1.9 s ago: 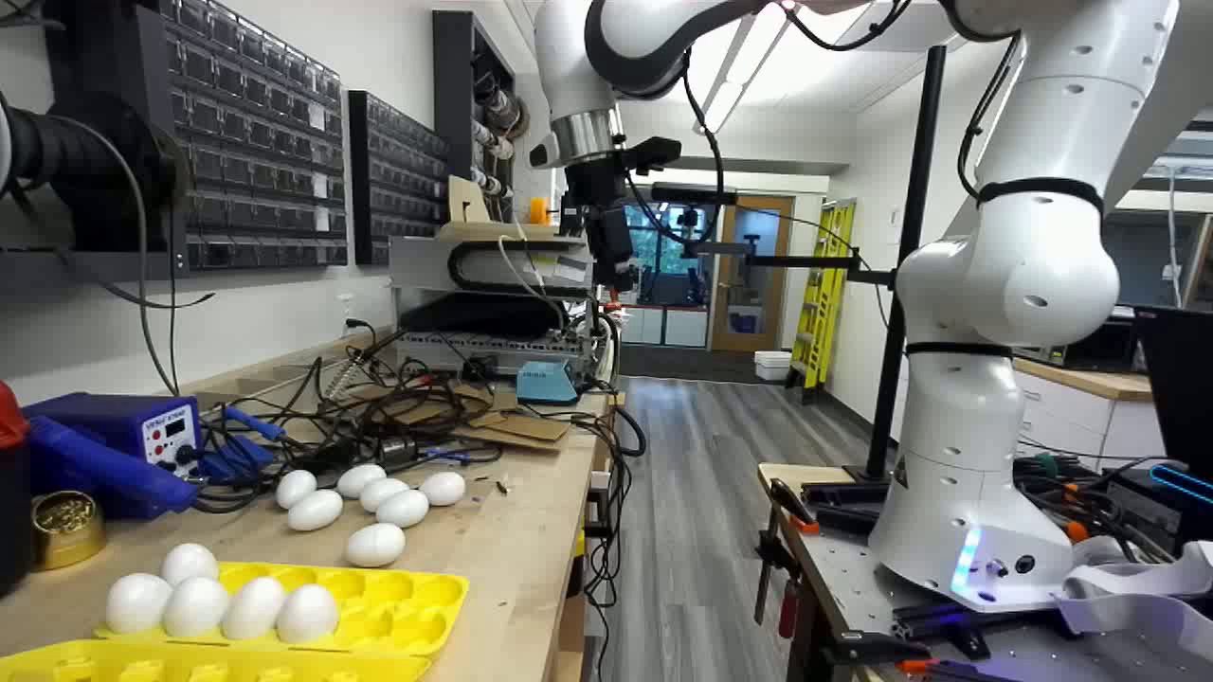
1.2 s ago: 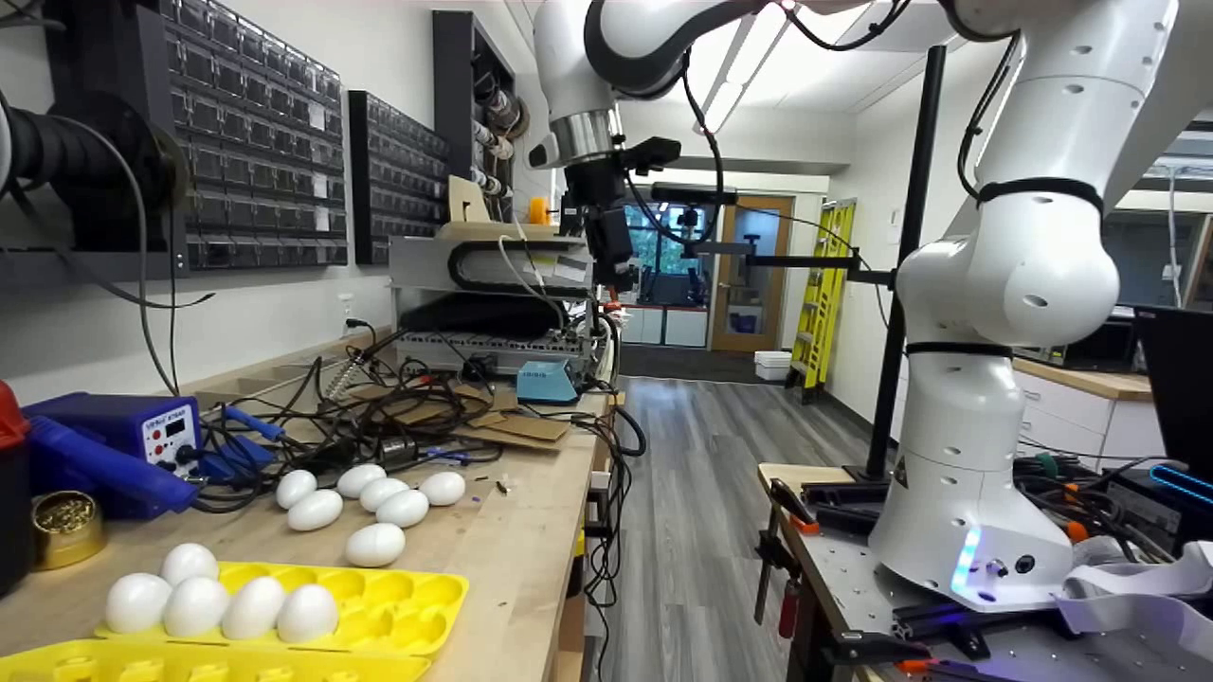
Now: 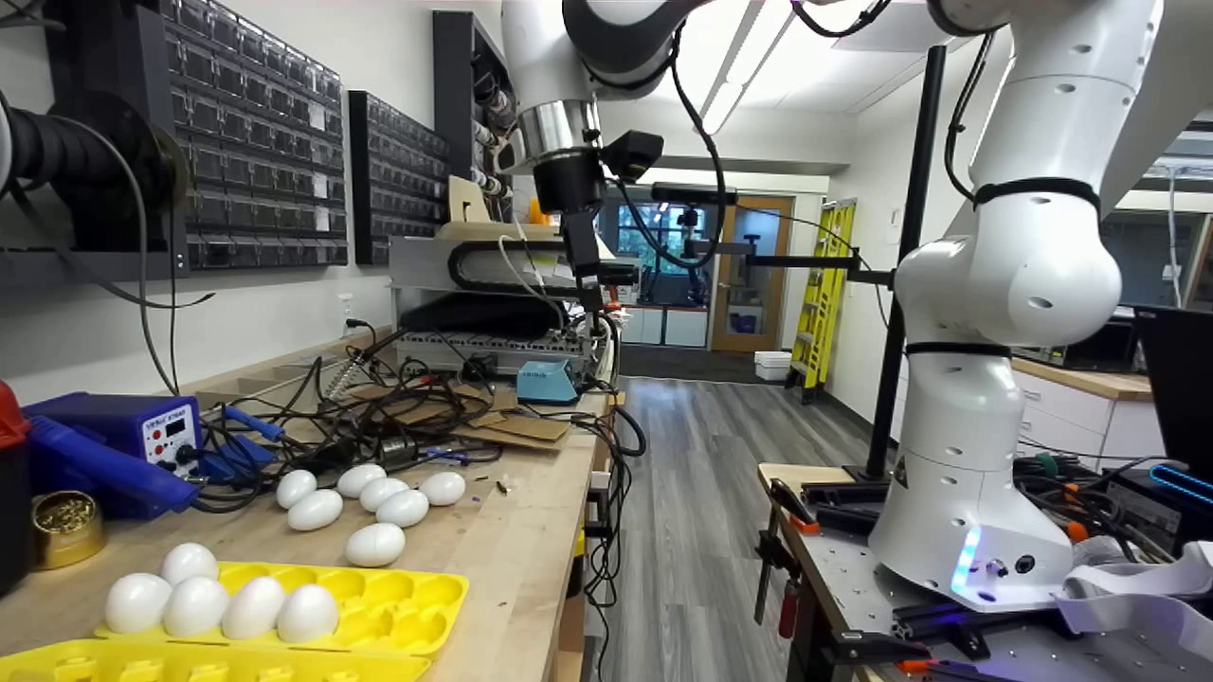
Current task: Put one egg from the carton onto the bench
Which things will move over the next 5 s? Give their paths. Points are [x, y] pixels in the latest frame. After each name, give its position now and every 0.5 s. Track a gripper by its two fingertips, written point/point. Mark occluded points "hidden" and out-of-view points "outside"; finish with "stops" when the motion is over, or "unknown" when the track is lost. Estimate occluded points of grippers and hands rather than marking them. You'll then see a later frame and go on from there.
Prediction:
gripper: [588, 304]/[593, 310] [550, 311]/[543, 320] [526, 323]/[515, 335] [525, 323]/[514, 336] [506, 359]/[484, 378] [452, 400]/[419, 426] [402, 437]/[359, 469] [360, 460]/[308, 497] [359, 463]/[308, 501] [351, 506]/[298, 554] [337, 539]/[280, 595]

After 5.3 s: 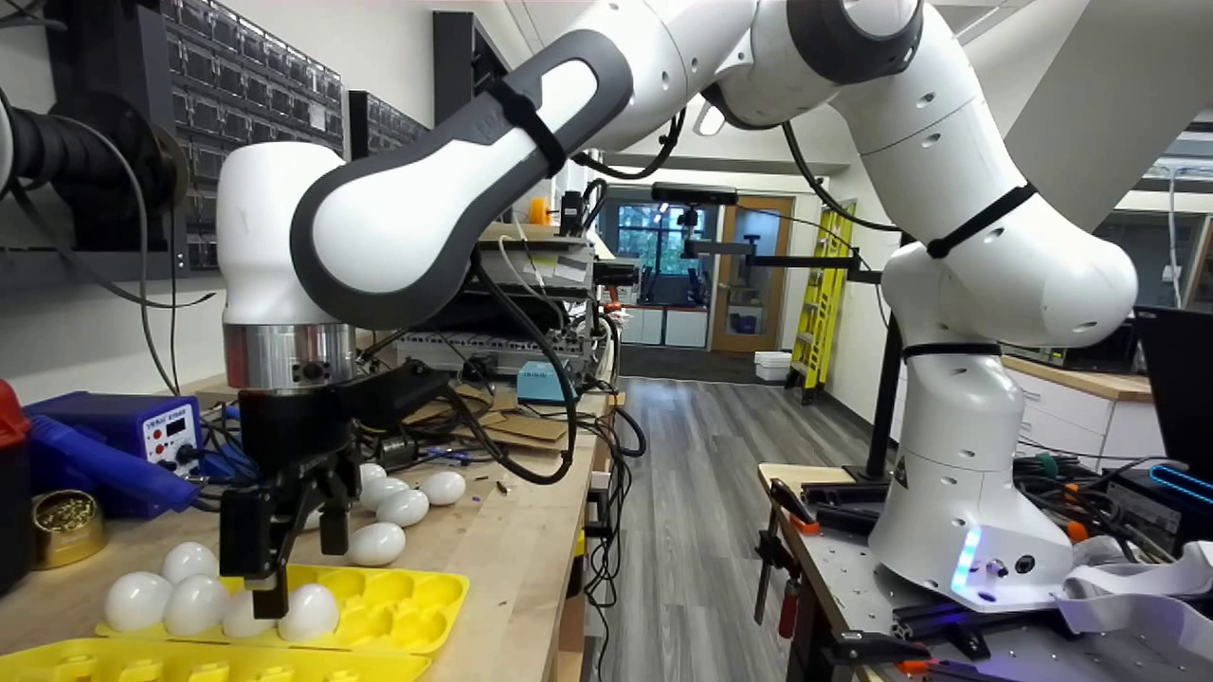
white egg: [307, 614] [307, 614] [308, 613] [308, 612] [306, 600] [297, 569] [316, 533] [341, 495] [368, 483] [381, 511] [378, 522]
gripper: [332, 552]/[275, 610] [327, 566]/[267, 627] [335, 571]/[279, 630] [327, 590]/[293, 628] [323, 592]/[294, 624] [311, 554]/[281, 583] [329, 503]/[300, 527] [358, 479]/[329, 500] [383, 462]/[354, 481] [394, 486]/[366, 506] [395, 511]/[368, 533]

